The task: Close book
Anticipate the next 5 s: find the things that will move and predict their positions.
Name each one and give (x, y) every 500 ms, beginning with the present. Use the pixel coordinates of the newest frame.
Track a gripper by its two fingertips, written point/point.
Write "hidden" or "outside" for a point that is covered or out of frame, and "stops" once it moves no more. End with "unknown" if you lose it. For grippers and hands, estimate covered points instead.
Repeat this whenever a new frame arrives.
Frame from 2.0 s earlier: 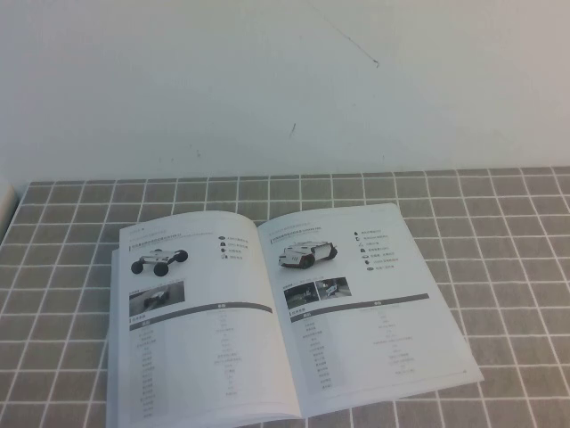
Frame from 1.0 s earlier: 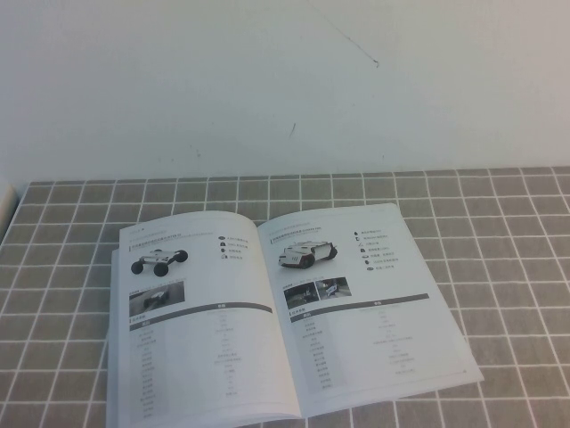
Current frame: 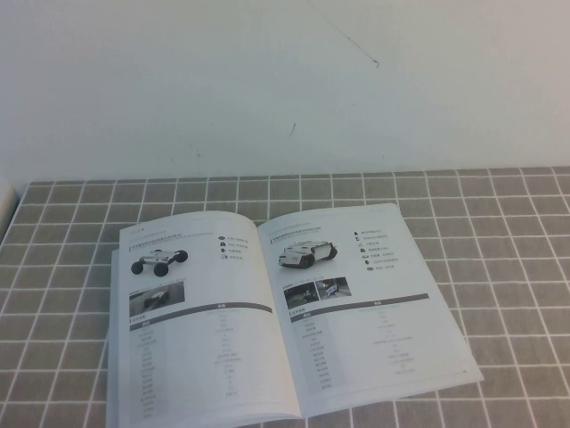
left gripper: outside outside outside outside outside (37, 297)/(40, 310) (96, 298)/(99, 310) (130, 292)/(132, 303) (137, 293)/(137, 303) (126, 308)/(127, 318) (128, 299)/(130, 309)
right gripper: outside outside outside outside outside (521, 193)/(522, 208) (433, 253)/(439, 266) (399, 285)/(406, 296) (399, 294)/(406, 303) stops

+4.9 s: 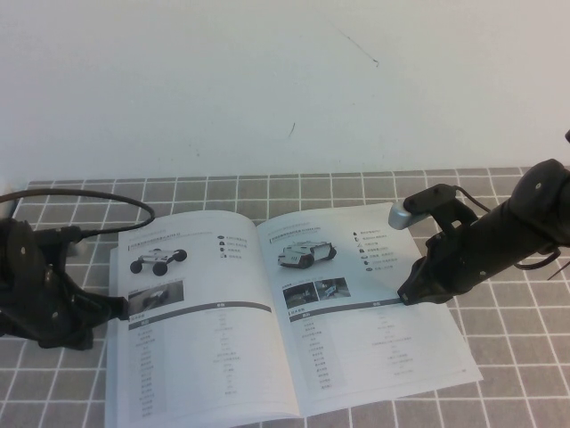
white printed book: (277, 315) (277, 315) (277, 312) (277, 309) (276, 312) (275, 314) (275, 316) (275, 317) (273, 316) (281, 301) (316, 289)
left gripper: (126, 304)/(128, 315) (136, 277)/(136, 288) (159, 255)/(160, 266) (181, 232)/(183, 243) (185, 231)/(186, 242) (188, 230)/(188, 241) (173, 231)/(173, 242) (136, 239)/(136, 250) (127, 254)/(128, 265) (154, 230)/(155, 242) (223, 208)/(224, 219)
right gripper: (399, 294)/(406, 303) (399, 294)/(406, 303) (399, 294)/(406, 303) (399, 294)/(406, 303) (386, 298)/(393, 307) (372, 302)/(381, 311) (363, 307)/(372, 315) (362, 309)/(371, 317) (361, 309)/(370, 317) (358, 308)/(367, 317) (366, 242)/(375, 252)

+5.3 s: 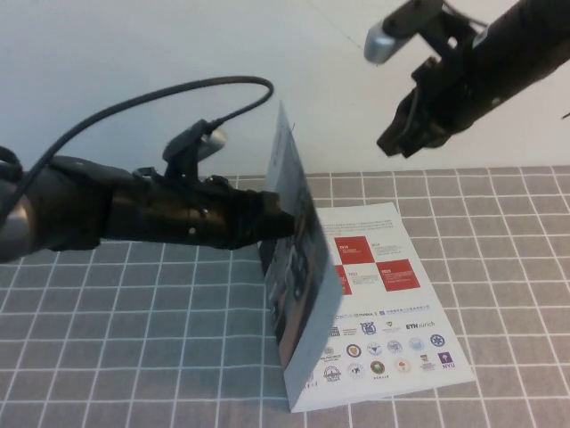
white printed book: (354, 292) (360, 301) (358, 307) stops
left gripper: (293, 219)/(294, 230) (313, 241)/(319, 256) (236, 193)/(234, 208) outside outside outside outside outside outside outside outside
right gripper: (379, 144)/(388, 154) (379, 183)/(388, 192) (357, 295)/(366, 301) outside outside outside outside outside outside outside outside

